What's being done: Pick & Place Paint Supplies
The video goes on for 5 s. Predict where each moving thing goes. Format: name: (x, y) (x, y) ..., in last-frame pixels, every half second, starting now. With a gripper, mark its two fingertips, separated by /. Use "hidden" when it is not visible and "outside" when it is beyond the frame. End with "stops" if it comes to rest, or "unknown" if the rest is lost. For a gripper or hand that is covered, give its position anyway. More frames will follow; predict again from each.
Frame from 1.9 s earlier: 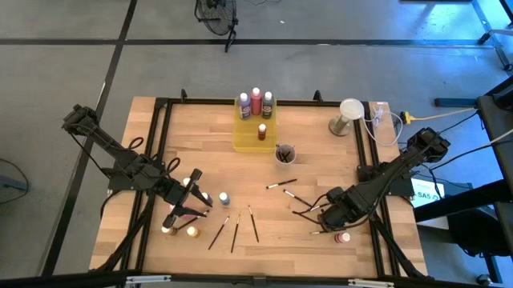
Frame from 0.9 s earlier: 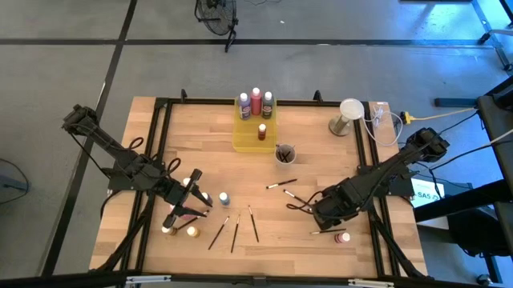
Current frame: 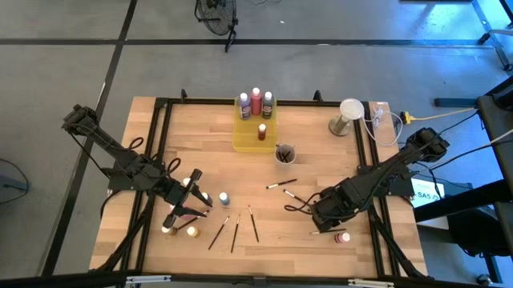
small green paint bottle: hidden hidden (281, 174) (271, 149) (261, 127) (263, 132) hidden hidden hidden hidden hidden
robot's left gripper: (212, 208)/(208, 216) (212, 208)/(208, 216) (216, 208)/(211, 217) (226, 214)/(221, 223) (229, 203)/(227, 212) (230, 198)/(228, 207) (230, 191)/(229, 200) (226, 183)/(226, 192) (221, 176)/(221, 185) stops
robot's right gripper: (335, 225)/(340, 222) (329, 227)/(334, 224) (301, 203)/(305, 199) (280, 145)/(284, 142) (271, 125)/(274, 121) (272, 131)/(274, 127) (270, 139)/(272, 134) (270, 140)/(272, 135) (271, 139)/(273, 134) (271, 138)/(273, 134) (275, 142)/(278, 138)

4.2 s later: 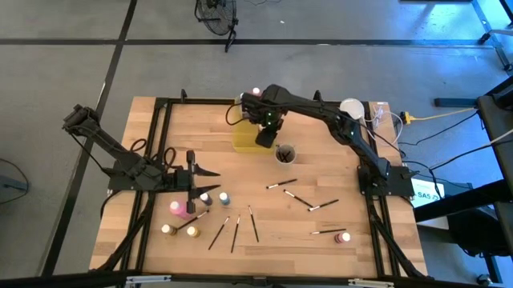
robot's left gripper: (221, 176)/(221, 185) (221, 176)/(221, 186) (221, 176)/(221, 186) (221, 176)/(221, 186) (221, 177)/(221, 186) (221, 177)/(221, 186) (217, 184)/(216, 194) (213, 196)/(206, 211) (208, 208)/(197, 224) (208, 212)/(192, 233) (211, 213)/(194, 235)
robot's right gripper: (271, 137)/(273, 133) (272, 139)/(274, 134) (275, 142)/(277, 138) (274, 143)/(278, 138) (274, 143)/(278, 136) (270, 134)/(274, 126) (269, 149)/(272, 139) (275, 197)/(273, 185) (284, 229)/(283, 215) (282, 253)/(284, 238) (278, 247)/(280, 233)

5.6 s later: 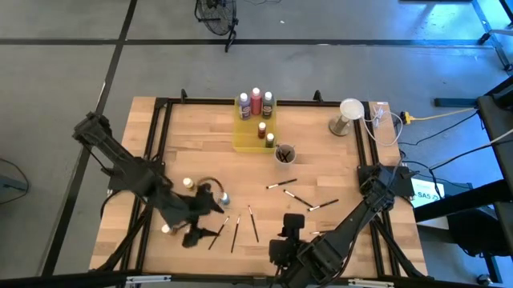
robot's left gripper: (224, 214)/(220, 235) (224, 220)/(216, 243) (201, 181)/(202, 204) (201, 186)/(202, 209) (202, 186)/(203, 209) (202, 186)/(203, 209) (202, 186)/(203, 209) (202, 187)/(203, 210) (202, 187)/(203, 210) (202, 189)/(202, 212) (201, 193)/(201, 216)
robot's right gripper: (277, 248)/(279, 234) (278, 229)/(281, 216) (278, 198)/(276, 189) (272, 189)/(271, 181) (267, 190)/(266, 183) (269, 193)/(268, 185) (268, 193)/(268, 189) (268, 191)/(268, 191) (269, 194)/(269, 194) (272, 200)/(272, 200) (320, 190)/(320, 190)

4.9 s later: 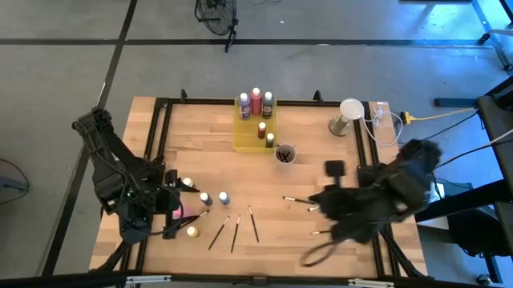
black paintbrush: hidden hidden hidden (297, 165) (291, 158) (284, 150) stops
robot's left gripper: (201, 192)/(201, 216) (202, 196)/(202, 218) (203, 193)/(204, 216) (204, 189)/(206, 210) (205, 190)/(209, 211) (206, 191)/(209, 212) (206, 191)/(209, 212) (206, 191)/(209, 212) (206, 196)/(209, 216) (186, 285)/outside outside
robot's right gripper: (308, 197)/(308, 197) (330, 175)/(330, 175) (309, 182)/(309, 182) (299, 161)/(299, 161) (289, 144)/(289, 144) (286, 139)/(286, 139) (287, 140)/(287, 140) (284, 142)/(285, 141) (282, 143)/(287, 137) (275, 159)/(278, 150) (275, 164)/(276, 154)

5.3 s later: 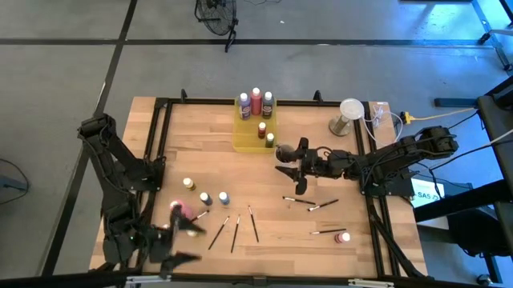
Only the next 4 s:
robot's left gripper: (206, 234)/(202, 258) (203, 209)/(207, 234) (192, 228)/(187, 251) (184, 205)/(184, 226) (179, 197)/(182, 217) (176, 196)/(180, 215) (171, 193)/(178, 211) stops
robot's right gripper: (275, 166)/(276, 157) (276, 171)/(276, 161) (276, 178)/(276, 168) stops

